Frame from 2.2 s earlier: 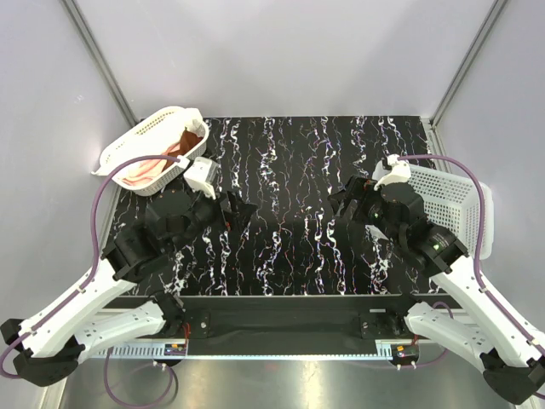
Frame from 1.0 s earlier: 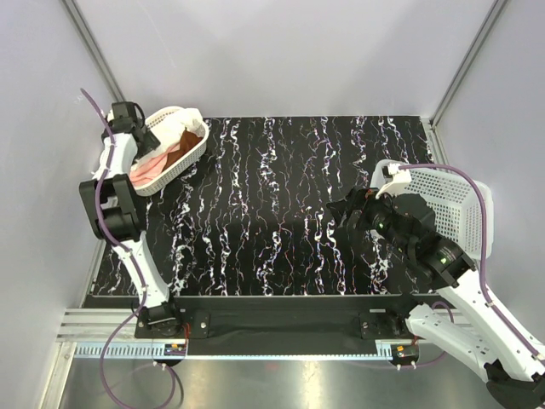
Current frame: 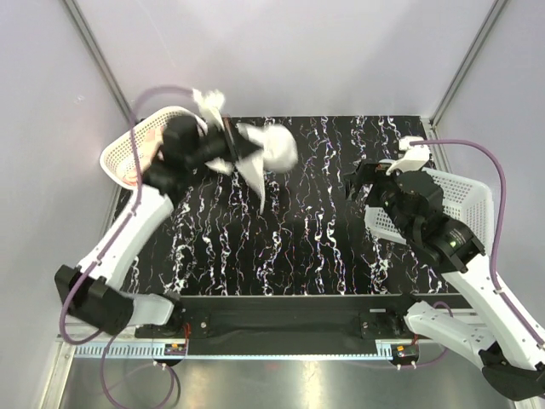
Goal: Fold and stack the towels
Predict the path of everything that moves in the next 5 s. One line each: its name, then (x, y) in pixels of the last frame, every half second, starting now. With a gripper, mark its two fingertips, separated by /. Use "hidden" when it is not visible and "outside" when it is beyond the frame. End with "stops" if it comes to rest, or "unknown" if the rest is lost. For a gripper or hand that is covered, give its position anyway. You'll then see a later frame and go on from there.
white towel: (260, 155) (281, 199) (290, 216) (290, 216) (289, 216) (287, 216) (284, 216) (283, 216) (283, 216) (282, 220) (280, 226)
robot's left gripper: (261, 146)/(261, 146) (232, 220)/(248, 216) (249, 151)/(264, 147) (258, 166)/(272, 165) (259, 172)/(271, 172) (253, 172)/(253, 172) (237, 211)/(243, 209) (225, 206)/(235, 201) (236, 193)/(236, 193) (235, 198)/(235, 198) (227, 223)/(239, 217)
robot's right gripper: (346, 175)/(378, 176) (313, 175)/(340, 174) (317, 146)/(325, 146) (302, 149)/(310, 150) (297, 151)/(303, 151) (307, 155)/(307, 155) (303, 149)/(307, 150) (285, 152)/(293, 153) (285, 160)/(285, 160) (315, 185)/(315, 185) (314, 211)/(322, 212)

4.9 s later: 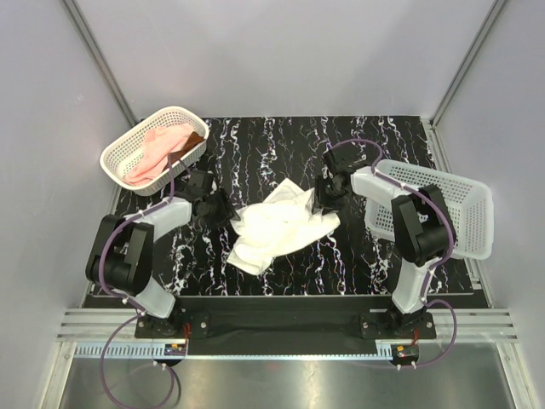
white towel: (280, 226) (280, 226) (280, 226) (280, 226) (279, 225) (278, 225) (278, 225) (279, 220) (283, 192) (275, 202) (254, 224)
robot's left gripper: (227, 225)/(239, 219) (228, 216)/(237, 212) (232, 213)/(232, 213) (228, 213)/(228, 213) (228, 213)/(228, 213) (228, 213)/(228, 213) (228, 213)/(228, 213) (229, 203)/(229, 203) (229, 122)/(229, 122) (230, 134)/(230, 134) (223, 127)/(223, 127)
robot's right gripper: (314, 212)/(322, 213) (312, 200)/(323, 201) (312, 186)/(322, 188) (314, 197)/(322, 200) (312, 195)/(321, 198) (312, 197)/(321, 201) (313, 202)/(318, 204) (317, 187)/(317, 187) (346, 126)/(346, 126) (370, 146)/(370, 146) (372, 142)/(373, 142)

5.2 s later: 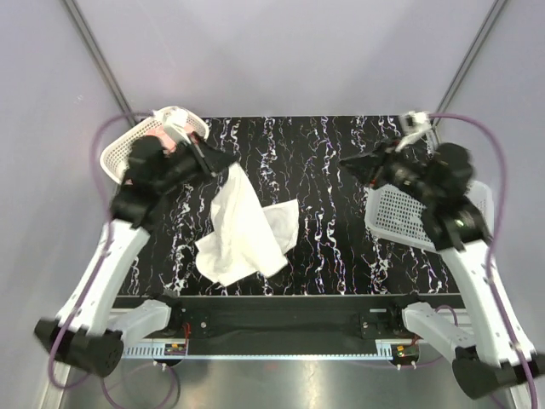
white towel: (245, 233) (244, 240) (243, 243) (243, 243) (243, 241) (255, 204) (266, 196) (282, 191) (285, 179) (285, 176) (288, 169)
robot's left gripper: (237, 156)/(237, 156) (205, 221)/(205, 221) (200, 223)/(200, 223) (198, 222)/(198, 222) (199, 221)/(199, 221) (174, 131)/(174, 131) (150, 135)/(150, 135) (143, 100)/(143, 100) (191, 60)/(191, 60) (220, 70)/(220, 70) (227, 99)/(227, 99)
robot's right gripper: (340, 161)/(345, 159) (290, 230)/(302, 231) (275, 270)/(288, 267) (274, 271)/(283, 269) (282, 273)/(282, 273) (341, 164)/(341, 164) (367, 152)/(367, 152) (438, 118)/(438, 118) (339, 50)/(339, 50) (337, 71)/(337, 71) (329, 103)/(329, 103)

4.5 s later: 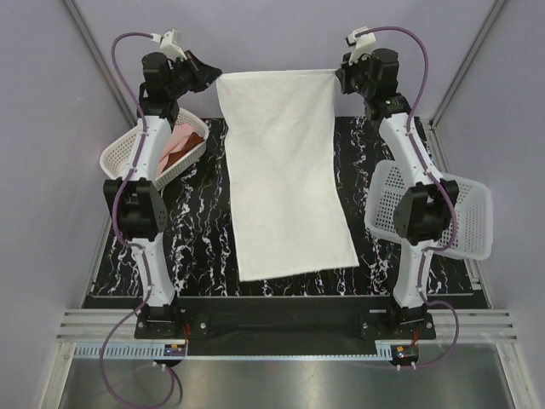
white towel: (285, 176) (288, 169) (290, 177) (292, 185) (293, 189) (293, 193) (291, 193) (277, 198) stops
robot's left gripper: (218, 70)/(218, 70) (227, 95)/(227, 95) (238, 130)/(238, 130) (243, 168)/(243, 168) (243, 191)/(243, 191) (237, 204)/(248, 206) (236, 224)/(245, 223) (223, 222)/(223, 222) (213, 222)/(223, 219) (217, 230)/(225, 228) (219, 230)/(222, 229)
robot's right gripper: (337, 72)/(337, 72) (329, 99)/(329, 99) (342, 127)/(342, 127) (348, 159)/(348, 159) (350, 179)/(350, 179) (347, 183)/(353, 181) (315, 187)/(321, 186) (319, 204)/(326, 204) (322, 218)/(329, 220) (324, 223)/(331, 224) (326, 225)/(329, 225)

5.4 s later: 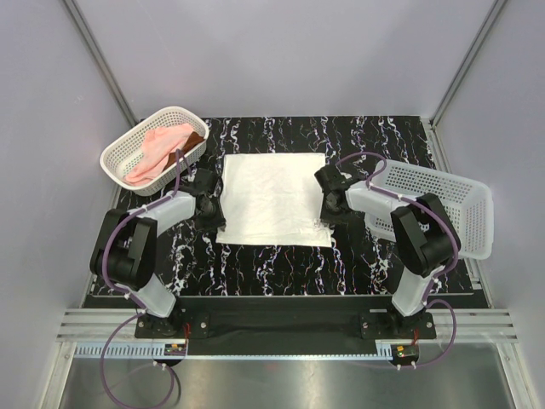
white towel: (274, 200) (274, 201) (274, 201) (274, 204) (274, 210) (273, 216) (273, 222) (275, 223) (276, 227) stops
robot's left gripper: (217, 231)/(223, 229) (220, 231)/(221, 231) (219, 230)/(219, 230) (218, 225)/(218, 225) (216, 234)/(216, 234) (211, 236)/(211, 236) (210, 247)/(210, 247) (213, 250)/(213, 250) (213, 249)/(213, 249) (210, 249)/(215, 248) (220, 179)/(232, 177)
robot's right gripper: (327, 225)/(329, 225) (329, 225)/(329, 225) (331, 225)/(331, 225) (330, 224)/(330, 224) (327, 238)/(327, 238) (323, 243)/(323, 243) (322, 261)/(322, 261) (327, 273)/(327, 273) (325, 279)/(325, 279) (327, 274)/(330, 275) (317, 217)/(326, 219)

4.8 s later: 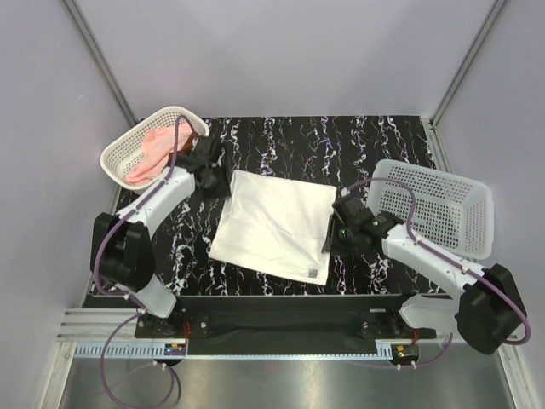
white towel: (276, 228) (276, 228) (276, 228) (276, 227) (280, 221) (281, 220) (281, 220) (281, 220) (279, 217) (280, 214) (282, 210)
robot's left gripper: (214, 202)/(227, 199) (229, 184)/(241, 184) (230, 175)/(240, 175) (234, 171)/(235, 171) (238, 167)/(238, 167) (236, 154)/(248, 157) (239, 159)/(248, 162) (236, 158)/(245, 161) (235, 165)/(239, 166) (233, 171)/(233, 171) (231, 146)/(231, 146)
robot's right gripper: (323, 251)/(332, 253) (330, 192)/(337, 193) (334, 191)/(341, 192) (335, 191)/(335, 191) (340, 187)/(340, 187) (333, 178)/(342, 179) (334, 181)/(341, 181) (337, 183)/(337, 183) (334, 179)/(334, 179) (330, 172)/(330, 172) (338, 150)/(338, 150)

